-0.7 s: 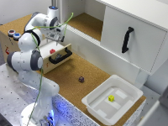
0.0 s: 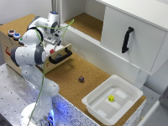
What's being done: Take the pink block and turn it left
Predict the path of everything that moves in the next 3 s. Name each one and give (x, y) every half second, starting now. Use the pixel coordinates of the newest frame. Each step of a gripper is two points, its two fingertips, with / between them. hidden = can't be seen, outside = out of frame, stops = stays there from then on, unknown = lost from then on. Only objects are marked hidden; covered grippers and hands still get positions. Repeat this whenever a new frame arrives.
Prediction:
pink block: (52, 51) (52, 51) (52, 52) (51, 51) (52, 48) (55, 44) (59, 45)
gripper: (56, 47)/(47, 43) (56, 51)/(48, 47) (57, 51)/(49, 47) (54, 50)/(49, 48) (54, 44)/(51, 43) (58, 42)/(54, 43) (61, 42)/(59, 44)

